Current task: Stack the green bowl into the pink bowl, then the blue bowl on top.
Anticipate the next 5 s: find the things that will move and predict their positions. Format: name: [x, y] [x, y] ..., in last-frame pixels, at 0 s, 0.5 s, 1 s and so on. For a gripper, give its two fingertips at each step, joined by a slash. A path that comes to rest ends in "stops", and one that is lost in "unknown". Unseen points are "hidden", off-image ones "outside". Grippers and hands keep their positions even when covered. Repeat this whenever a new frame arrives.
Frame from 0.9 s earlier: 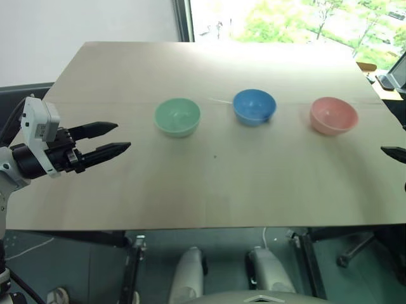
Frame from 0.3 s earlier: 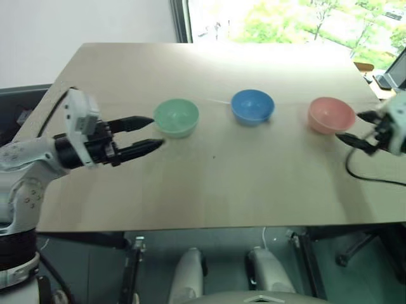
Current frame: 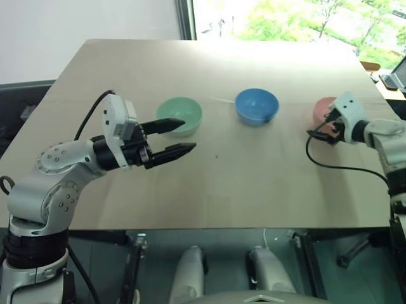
green bowl: [178, 117] [178, 117] [183, 116] [183, 116] [183, 116] [183, 116] [172, 111] [240, 98] [259, 114] [279, 130] [290, 139]
blue bowl: [254, 107] [254, 107] [260, 107] [260, 107] [260, 107] [260, 107] [260, 107] [264, 107] stops
pink bowl: [336, 116] [336, 114] [270, 144] [274, 143] [278, 141] [280, 140] [280, 140] [287, 141] stops
left gripper: [185, 122]/[197, 144] [188, 117]/[202, 139] [174, 118]/[190, 136] [171, 113]/[187, 131] [167, 109]/[184, 126] [166, 112]/[181, 130] [177, 124]/[185, 132] [236, 118]/[240, 123] [240, 115]/[241, 122] [243, 111]/[242, 120] [253, 109]/[249, 118]
right gripper: [306, 131]/[324, 116] [316, 127]/[323, 120] [256, 165]/[263, 158] [255, 158]/[264, 144] [254, 152]/[266, 130] [252, 146]/[266, 120] [253, 146]/[268, 118] [278, 156]/[296, 131] [281, 151]/[301, 127] [285, 146]/[307, 122] [288, 144]/[312, 122]

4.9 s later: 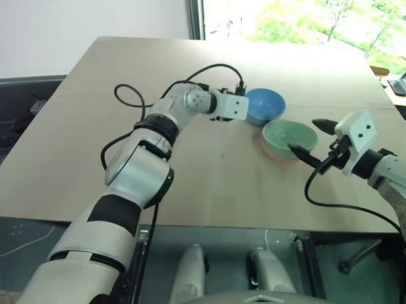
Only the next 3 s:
blue bowl: [264, 107] [264, 106] [268, 97] [285, 92] [283, 103] [282, 126] [282, 136]
left gripper: [251, 108]/[247, 118] [260, 112]/[257, 121] [266, 115]/[263, 123] [271, 115]/[270, 121] [258, 111]/[260, 119] [239, 100]/[242, 113] [209, 113]/[214, 127]
right gripper: [287, 144]/[311, 121] [289, 147]/[315, 125] [295, 151]/[321, 130] [317, 163]/[344, 141] [331, 171]/[358, 147] [320, 167]/[344, 142] [315, 167]/[336, 143]

